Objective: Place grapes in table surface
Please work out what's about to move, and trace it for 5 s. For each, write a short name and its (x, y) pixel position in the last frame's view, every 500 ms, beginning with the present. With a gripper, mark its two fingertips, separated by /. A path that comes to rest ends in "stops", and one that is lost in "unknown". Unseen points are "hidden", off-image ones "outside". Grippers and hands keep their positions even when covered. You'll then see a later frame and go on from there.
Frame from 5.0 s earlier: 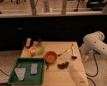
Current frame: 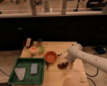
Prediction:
bunch of dark red grapes: (63, 65) (63, 66) (63, 66) (63, 67) (63, 67) (64, 68) (64, 68) (64, 69) (64, 69) (64, 69) (64, 70)
robot's right gripper: (70, 70)/(65, 59) (70, 70)/(64, 60) (70, 70)/(64, 60) (70, 70)/(64, 60) (70, 71)/(64, 61) (69, 70)/(64, 62) (68, 68)/(65, 64) (68, 66)/(67, 65) (67, 68)/(66, 68) (66, 70)/(65, 69) (65, 71)/(65, 71)

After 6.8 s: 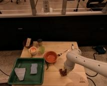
bunch of dark red grapes: (64, 71) (64, 71) (64, 70) (62, 70) (61, 71) (60, 72) (59, 73) (59, 74) (58, 75) (59, 75) (60, 77)
robot's right gripper: (66, 73)/(65, 72) (66, 73)/(65, 72) (65, 71)/(64, 70) (63, 71)/(62, 70) (62, 71)/(61, 70) (61, 72)/(60, 71) (60, 73)/(60, 73) (60, 74)/(59, 73) (60, 75)/(58, 73) (64, 77)/(55, 71) (65, 77)/(54, 70)

